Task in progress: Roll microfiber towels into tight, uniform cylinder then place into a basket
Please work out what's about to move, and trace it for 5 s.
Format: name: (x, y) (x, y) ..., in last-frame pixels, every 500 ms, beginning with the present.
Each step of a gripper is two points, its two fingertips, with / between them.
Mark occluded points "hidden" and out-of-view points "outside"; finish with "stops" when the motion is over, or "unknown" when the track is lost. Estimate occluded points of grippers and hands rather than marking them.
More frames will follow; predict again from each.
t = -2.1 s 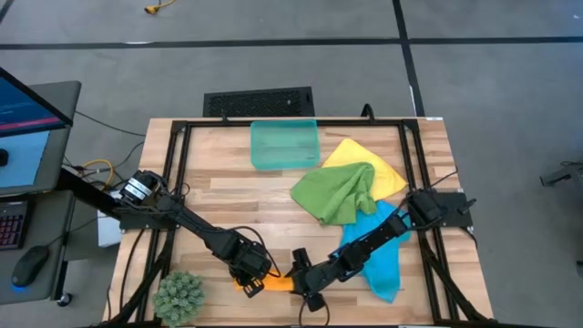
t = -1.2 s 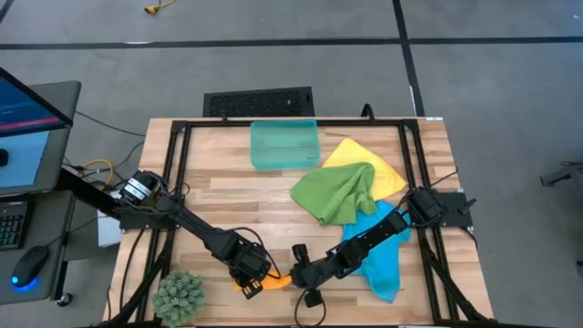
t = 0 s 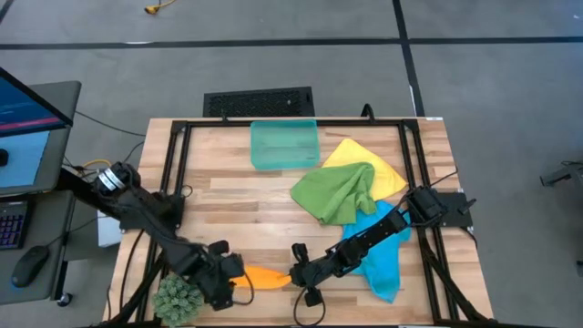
orange rolled towel: (261, 277) (261, 276) (261, 277) (261, 277) (262, 276) (264, 273) (268, 267) (272, 262) (276, 227) (280, 181) (280, 149)
robot's left gripper: (235, 274)/(236, 284) (232, 280)/(232, 291) (232, 280)/(231, 293) (237, 276)/(236, 288) (238, 274)/(237, 286) (237, 265)/(238, 276) (246, 282)/(246, 283) (250, 268)/(250, 268) (259, 224)/(259, 225) (264, 178)/(264, 178) (263, 145)/(264, 145)
robot's right gripper: (289, 282)/(288, 281) (289, 282)/(288, 281) (289, 283)/(289, 281) (289, 283)/(289, 281) (290, 284)/(289, 282) (290, 284)/(289, 282) (292, 283)/(292, 282) (295, 267)/(295, 265) (295, 226)/(295, 224) (299, 171)/(299, 169) (297, 139)/(297, 138)

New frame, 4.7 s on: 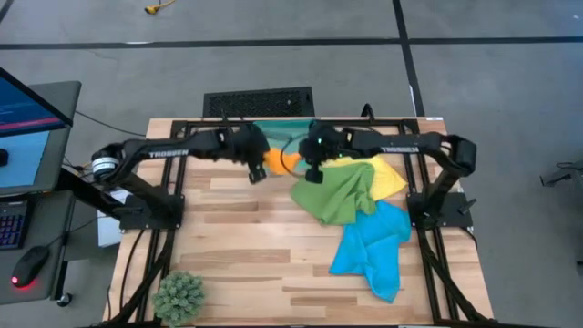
orange rolled towel: (281, 161) (280, 142) (282, 133) stops
robot's left gripper: (266, 158)/(266, 158) (265, 143)/(266, 143) (262, 137)/(262, 137) (262, 134)/(263, 134) (262, 131)/(263, 133) (260, 129)/(265, 135) (262, 125)/(266, 131) (259, 124)/(263, 131) (271, 141)/(273, 149) (293, 177)/(294, 187) (297, 184)/(299, 193)
robot's right gripper: (297, 157)/(297, 155) (294, 137)/(295, 135) (302, 127)/(303, 126) (305, 131)/(306, 130) (303, 133)/(306, 128) (304, 133)/(308, 126) (301, 133)/(305, 126) (311, 136)/(314, 131) (327, 157)/(328, 154) (334, 185)/(335, 181) (335, 197)/(337, 193)

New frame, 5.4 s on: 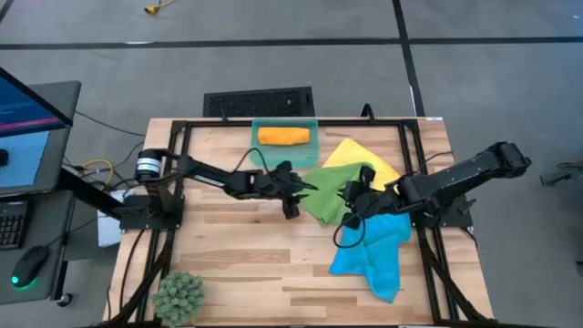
green towel: (336, 192) (336, 192) (326, 195) (319, 197) (319, 198) (320, 199) (308, 217) (293, 237) (279, 250) stops
robot's left gripper: (307, 186)/(309, 194) (305, 192)/(307, 198) (285, 200)/(286, 206) (269, 217)/(271, 223) (283, 199)/(285, 206) (276, 208)/(279, 214) (261, 240)/(264, 246) (247, 268)/(250, 274) (231, 273)/(234, 280) (243, 268)/(245, 276) (241, 287)/(241, 295)
robot's right gripper: (336, 195)/(338, 191) (337, 196)/(338, 192) (337, 201)/(339, 197) (340, 217)/(341, 213) (340, 220)/(341, 216) (340, 220)/(341, 216) (340, 220)/(341, 216) (337, 227)/(338, 223) (327, 247)/(327, 242) (329, 272)/(328, 267) (334, 282)/(333, 276)

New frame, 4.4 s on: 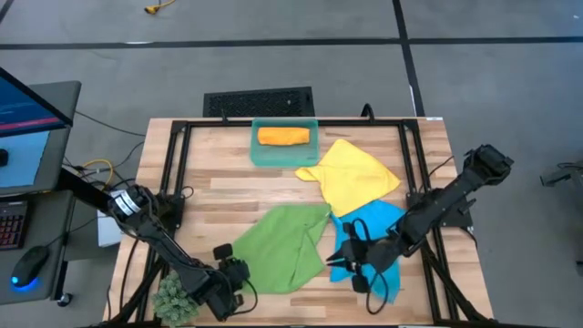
green towel: (278, 250) (277, 250) (277, 250) (277, 251) (277, 251) (277, 251) (278, 250) (279, 248) (281, 246) (285, 243) (284, 225)
robot's left gripper: (243, 268)/(244, 275) (243, 282)/(244, 290) (233, 289)/(233, 298) (230, 289)/(230, 298) (230, 286)/(230, 294) (230, 282)/(230, 289) (232, 284)/(232, 285) (235, 282)/(235, 282) (232, 265)/(232, 265) (240, 241)/(240, 241) (237, 211)/(237, 211)
robot's right gripper: (328, 268)/(327, 263) (333, 279)/(331, 274) (327, 291)/(326, 285) (318, 277)/(317, 271) (320, 281)/(316, 268) (319, 275)/(317, 264) (317, 266)/(317, 265) (320, 272)/(319, 271) (321, 256)/(321, 255) (321, 243)/(321, 243) (315, 201)/(315, 201)

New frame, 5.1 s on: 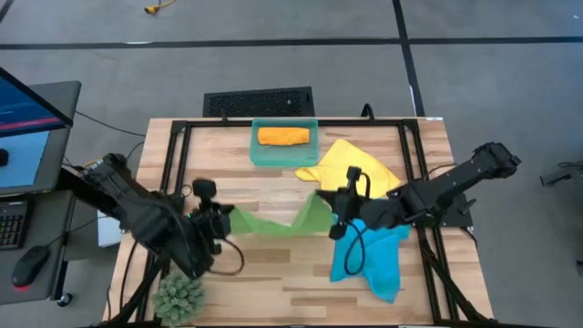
green towel: (283, 220) (277, 209) (272, 220) (269, 236) (267, 246) (265, 239) (264, 235) stops
robot's left gripper: (234, 204)/(234, 204) (220, 177)/(220, 177) (225, 228)/(225, 228) (220, 268)/(220, 268) (219, 269)/(219, 269) (219, 234)/(219, 234) (222, 221)/(222, 221) (222, 221)/(222, 221) (222, 217)/(224, 221) (229, 215)/(233, 222) (253, 229)/(256, 235)
robot's right gripper: (315, 192)/(315, 192) (311, 173)/(311, 173) (314, 238)/(314, 238) (316, 276)/(316, 276) (313, 271)/(313, 271) (311, 237)/(311, 237) (313, 222)/(313, 222) (311, 217)/(311, 216) (309, 218)/(312, 212) (320, 211)/(323, 204) (328, 215)/(330, 211)

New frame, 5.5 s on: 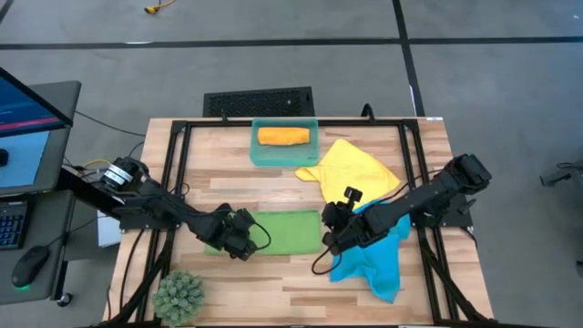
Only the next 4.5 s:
green towel: (264, 233) (264, 223) (263, 220) (262, 220) (259, 223) (252, 230) (250, 235) (250, 237) (256, 237) (277, 246)
robot's left gripper: (248, 227)/(248, 228) (246, 209)/(246, 209) (261, 195)/(261, 195) (283, 223)/(283, 224) (289, 238)/(289, 238) (267, 254)/(267, 254) (249, 235)/(249, 235) (231, 212)/(231, 212) (251, 214)/(251, 214) (280, 220)/(280, 220)

